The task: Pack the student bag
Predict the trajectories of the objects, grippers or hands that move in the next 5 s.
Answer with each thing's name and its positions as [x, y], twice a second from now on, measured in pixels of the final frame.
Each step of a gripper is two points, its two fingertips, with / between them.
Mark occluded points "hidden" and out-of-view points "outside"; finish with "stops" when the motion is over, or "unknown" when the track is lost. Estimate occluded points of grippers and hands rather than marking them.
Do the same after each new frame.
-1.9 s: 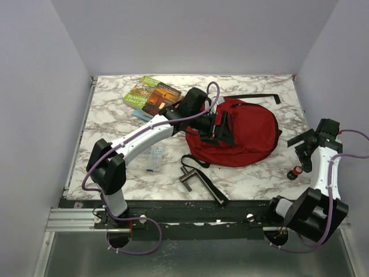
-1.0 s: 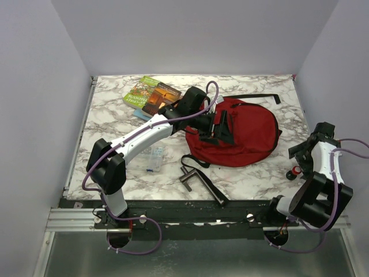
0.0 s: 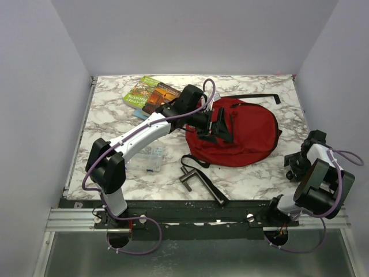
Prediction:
red backpack: [233, 133] [233, 133] [233, 133] [233, 133] [233, 133] [233, 133] [232, 134] [231, 136] [229, 136] [228, 137] [225, 137]
small black bottle with red cap: [295, 173] [295, 173] hidden hidden hidden hidden hidden hidden hidden [229, 136] hidden
robot's left gripper: [218, 142]/[232, 140] [213, 139]/[228, 138] [217, 125]/[232, 125] [225, 121]/[239, 123] [223, 126]/[232, 128] [226, 127]/[226, 127] [230, 126]/[230, 126] [228, 125]/[228, 125] [227, 128]/[227, 128] stops
robot's right gripper: [287, 168]/[292, 181] [289, 169]/[292, 176] [277, 133]/[283, 138] [251, 127]/[255, 131] [246, 130]/[251, 134] [229, 127]/[233, 131] [220, 127]/[222, 130] [219, 127]/[227, 134] [223, 134]/[226, 137] [221, 131]/[226, 137] [222, 134]/[223, 136]

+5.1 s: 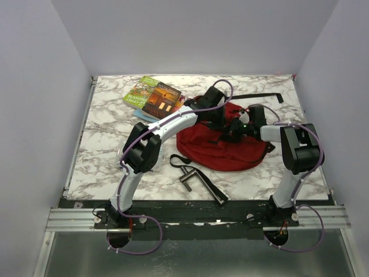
red backpack: [224, 137] [225, 138] [225, 138] [226, 139] [227, 142] [228, 143] [227, 143] stops
robot's left gripper: [226, 131]/[226, 131] [227, 132]/[227, 132] [227, 132]/[227, 132] [225, 132]/[225, 132] [214, 128]/[230, 129] [211, 134]/[230, 140] [209, 138]/[227, 145] [203, 135]/[216, 139] [204, 128]/[220, 131] [202, 133]/[221, 137] [189, 134]/[207, 134]
robot's right gripper: [217, 136]/[217, 137] [229, 130]/[233, 134] [226, 123]/[230, 127] [227, 124]/[227, 124] [232, 127]/[232, 127] [231, 128]/[231, 128] [229, 128]/[229, 128] [231, 130]/[231, 130] [231, 131]/[231, 131] [233, 130]/[233, 130] [236, 129]/[245, 133]

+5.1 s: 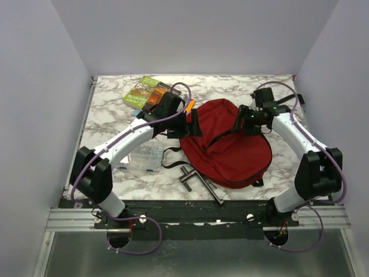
robot's left gripper: [185, 137]/[202, 136] [185, 146]/[196, 141] [196, 148]/[201, 144] [183, 143]/[191, 139] [175, 151]/[184, 147] [176, 150]/[185, 146] [190, 154]/[196, 149] [199, 156]/[204, 150] [206, 157]/[214, 157] [204, 159]/[212, 155] [209, 158]/[212, 155]
robot's right gripper: [231, 130]/[242, 133] [200, 137]/[207, 138] [212, 155]/[215, 155] [198, 147]/[205, 143] [201, 146]/[206, 142] [205, 150]/[207, 149] [208, 142]/[208, 142] [208, 145]/[208, 145] stops

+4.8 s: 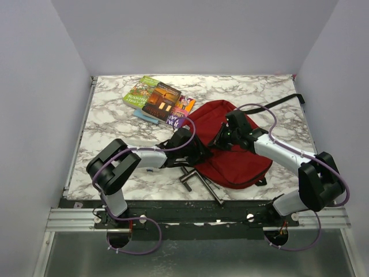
red backpack: [228, 145] [228, 145] [225, 146] [226, 146] [227, 145] [228, 145] [229, 144] [236, 135] [238, 127] stops
robot's left gripper: [205, 160]/[212, 154] [210, 156]/[210, 156] [206, 157]/[206, 157] [208, 158]/[208, 158] [211, 159]/[213, 157] [208, 153]/[220, 149] [218, 150]/[230, 149] [230, 140]/[242, 135] [228, 119]/[237, 112] [217, 126]/[228, 123] [209, 147]/[221, 142]
robot's right gripper: [208, 146]/[208, 146] [211, 144]/[211, 144] [232, 129]/[232, 129] [250, 127]/[250, 127] [260, 127]/[273, 137] [264, 133]/[275, 142] [253, 127]/[265, 134] [261, 137]/[269, 146] [251, 144]/[259, 154] [254, 125]/[264, 131] [227, 153]/[238, 160]

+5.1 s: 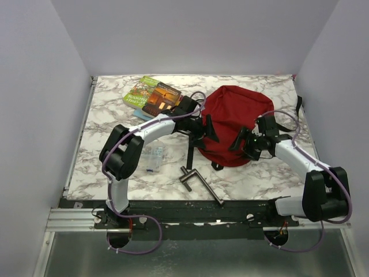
robot's left gripper: [207, 147]/[219, 141] [196, 143]/[208, 137] [198, 144]/[207, 139] [205, 137]/[206, 136] [205, 137]/[206, 136] [206, 135]/[207, 134] [206, 135]/[207, 134] [197, 130]/[206, 126] [237, 131]/[242, 128] [247, 129]/[250, 125] [240, 138]/[248, 131]
robot's right gripper: [229, 149]/[241, 156] [239, 143]/[254, 150] [233, 147]/[242, 153] [247, 136]/[256, 142] [260, 135]/[264, 136] [260, 140]/[263, 141] [261, 141]/[261, 141] [260, 139]/[260, 139] [250, 146]/[250, 146] [238, 150]/[238, 150] [230, 155]/[231, 156]

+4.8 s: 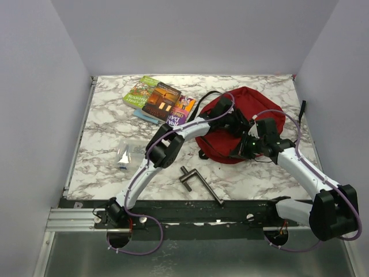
robot's left gripper: [249, 133]/[253, 128] [226, 125]/[235, 121] [221, 152]/[233, 156] [217, 159]/[229, 165] [228, 155]/[241, 168] [235, 154]/[246, 155] [238, 169]/[246, 163] [239, 162]/[243, 159] [237, 159]/[237, 159] [217, 156]/[217, 156] [217, 156]/[217, 156]
robot's right gripper: [230, 155]/[230, 155] [232, 153]/[242, 158] [243, 149]/[252, 162] [237, 157]/[238, 160] [238, 153]/[238, 153] [238, 155]/[238, 155] [238, 154]/[238, 154] [238, 154]/[238, 154] [240, 154]/[240, 154] [255, 158]/[255, 158] [258, 143]/[264, 150]

